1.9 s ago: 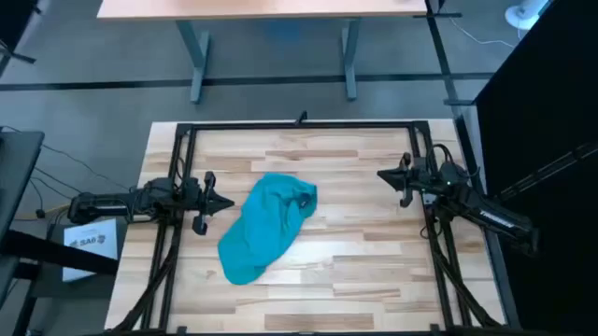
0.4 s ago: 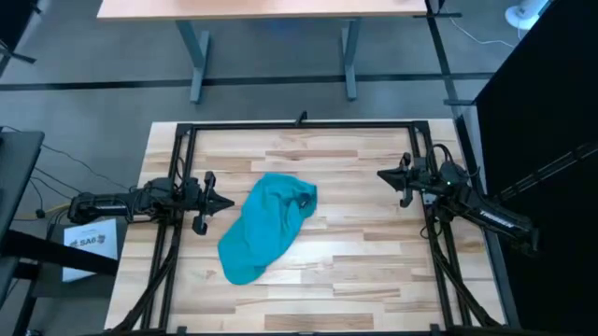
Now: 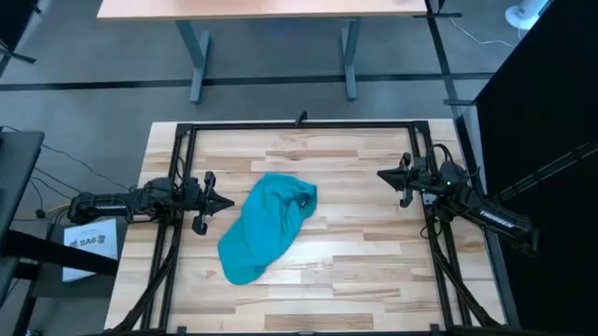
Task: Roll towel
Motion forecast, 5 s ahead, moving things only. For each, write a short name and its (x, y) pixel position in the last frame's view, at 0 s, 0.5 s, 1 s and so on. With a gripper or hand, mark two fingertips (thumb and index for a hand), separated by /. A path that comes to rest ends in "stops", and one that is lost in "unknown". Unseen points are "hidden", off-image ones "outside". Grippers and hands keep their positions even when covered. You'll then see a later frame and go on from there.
right gripper: (377, 173)/(377, 174) (377, 173)/(377, 174) (377, 173)/(377, 174) (354, 166)/(354, 167) (322, 160)/(322, 161) (313, 193)/(316, 197) (299, 202)/(304, 212) (298, 197)/(303, 208) (297, 197)/(301, 205) (298, 198)/(299, 201) (299, 192)/(301, 194)

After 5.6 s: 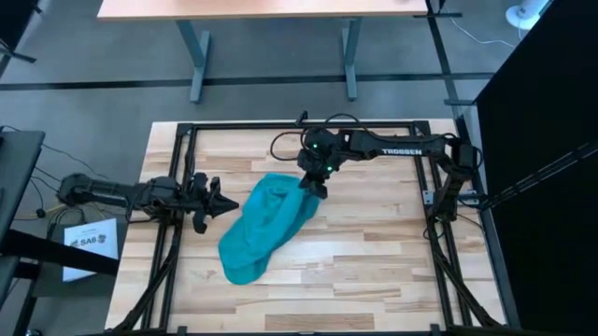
teal towel: (266, 224) (267, 223) (268, 222) (268, 222) (268, 222) (268, 222) (268, 222) (268, 222) (269, 220) (273, 213) (280, 189)
left gripper: (239, 204)/(239, 206) (257, 219)/(256, 223) (245, 238)/(241, 245) (241, 256)/(234, 268) (244, 255)/(239, 268) (245, 258)/(241, 267) (245, 261)/(243, 264) (243, 256)/(242, 259) (237, 234)/(236, 237) (233, 184)/(233, 186) (219, 142)/(219, 145)
right gripper: (300, 185)/(302, 187) (309, 178)/(310, 180) (313, 168)/(315, 170) (313, 168)/(315, 170) (313, 169)/(315, 171) (313, 169)/(315, 171) (313, 169)/(315, 171) (313, 168)/(315, 170) (313, 163)/(315, 165) (318, 144)/(320, 146) (335, 110)/(335, 113)

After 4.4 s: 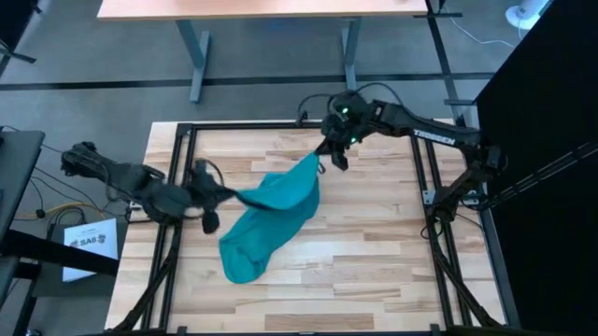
teal towel: (271, 217) (279, 194) (284, 171) (286, 142) (286, 130) (287, 123) (288, 93) (296, 91) (336, 103) (359, 118) (339, 129)
left gripper: (236, 192)/(235, 194) (222, 150)/(221, 153) (211, 123)/(211, 126) (202, 95)/(202, 98) (205, 71)/(205, 74) (211, 48)/(211, 50) (200, 22)/(200, 25) (178, 5)/(178, 7) (196, 31)/(196, 34) (226, 78)/(226, 82) (245, 111)/(244, 118)
right gripper: (315, 151)/(317, 153) (331, 117)/(332, 120) (344, 86)/(345, 89) (358, 64)/(358, 67) (360, 53)/(360, 55) (359, 44)/(359, 47) (371, 16)/(371, 19) (378, 3)/(378, 6) (371, 20)/(371, 23) (347, 52)/(347, 54) (326, 68)/(327, 71)

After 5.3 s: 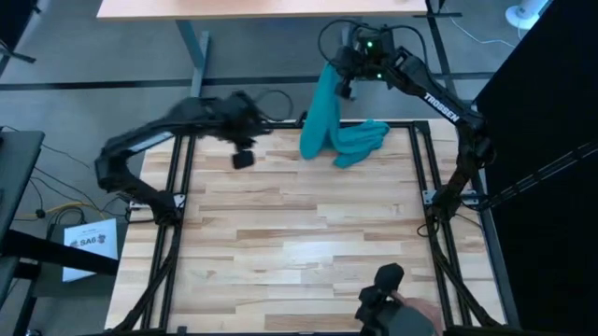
teal towel: (338, 126) (339, 125) (340, 124) (341, 124) (341, 124) (342, 124) (342, 123) (325, 112) (309, 100) (292, 89) (293, 76)
left gripper: (272, 125)/(270, 134) (315, 136)/(313, 150) (318, 138)/(316, 151) (319, 140)/(318, 150) (318, 139)/(317, 146) (317, 135)/(317, 140) (317, 131)/(317, 133) (283, 99)/(283, 102) (250, 67)/(250, 70) (217, 35)/(217, 38) (212, 5)/(212, 7)
right gripper: (331, 62)/(332, 64) (333, 62)/(334, 64) (334, 60)/(335, 63) (334, 60)/(335, 63) (334, 60)/(335, 63) (335, 60)/(336, 63) (335, 60)/(336, 63) (344, 44)/(345, 47) (353, 29)/(354, 32) (363, 14)/(363, 17) (370, 0)/(371, 3)
hand on the right: (386, 308)/(392, 294) (387, 304)/(394, 291) (391, 298)/(397, 285) (392, 296)/(398, 283) (392, 295)/(399, 283) (394, 295)/(400, 282) (395, 294)/(402, 282) (413, 301)/(420, 288) (431, 308)/(439, 295) (448, 315)/(457, 301) (463, 303)/(472, 289)

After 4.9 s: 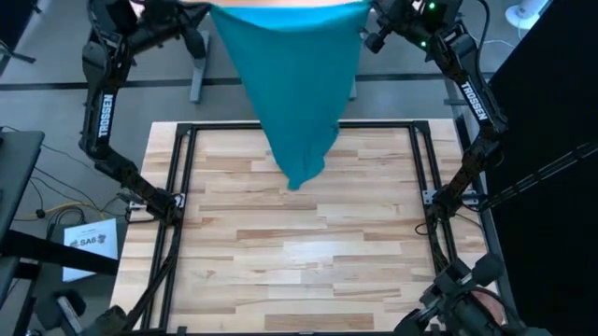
teal towel: (294, 77) (289, 72) (288, 62) (286, 58) (284, 55) (278, 81) (269, 128) (263, 168) (268, 179) (273, 182) (278, 189)
left gripper: (212, 5)/(212, 7) outside outside outside outside outside outside (183, 137)/(183, 140) (190, 157)/(190, 160) (206, 160)/(205, 163) (248, 202)/(247, 205)
right gripper: (370, 0)/(371, 3) outside outside outside outside outside outside (338, 145)/(339, 148) (337, 201)/(338, 203) (342, 231)/(343, 234) (343, 235)/(344, 238)
hand on the right: (462, 304)/(471, 291) (469, 298)/(478, 281) (469, 295)/(476, 277) outside outside outside outside outside outside outside outside

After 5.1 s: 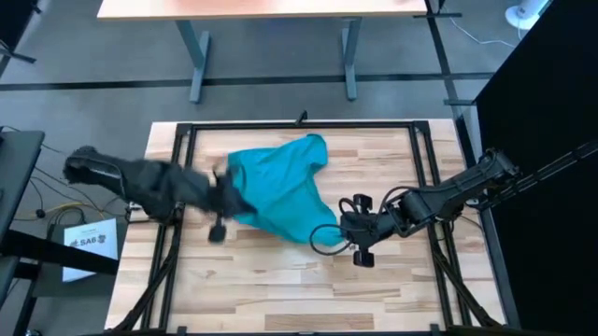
teal towel: (279, 190) (279, 210) (279, 230) (281, 243) (282, 244) (282, 244) (282, 244) (282, 243) (278, 237) (273, 230) (273, 230)
left gripper: (256, 210)/(255, 213) (244, 260)/(243, 263) (232, 310)/(231, 313) (226, 331)/(223, 334) (244, 282)/(238, 290) (254, 229)/(249, 235) (252, 190)/(249, 194) (249, 156)/(247, 158) (243, 144)/(241, 146) (244, 136)/(246, 140) (252, 136)/(260, 143)
right gripper: (343, 236)/(344, 239) (341, 266)/(342, 268) (338, 295)/(339, 298) (340, 309)/(342, 315) (322, 253)/(326, 265) (311, 200)/(314, 211) (311, 169)/(315, 180) (312, 145)/(316, 156) (312, 145)/(316, 156) (311, 157)/(315, 169) (308, 176)/(313, 188)

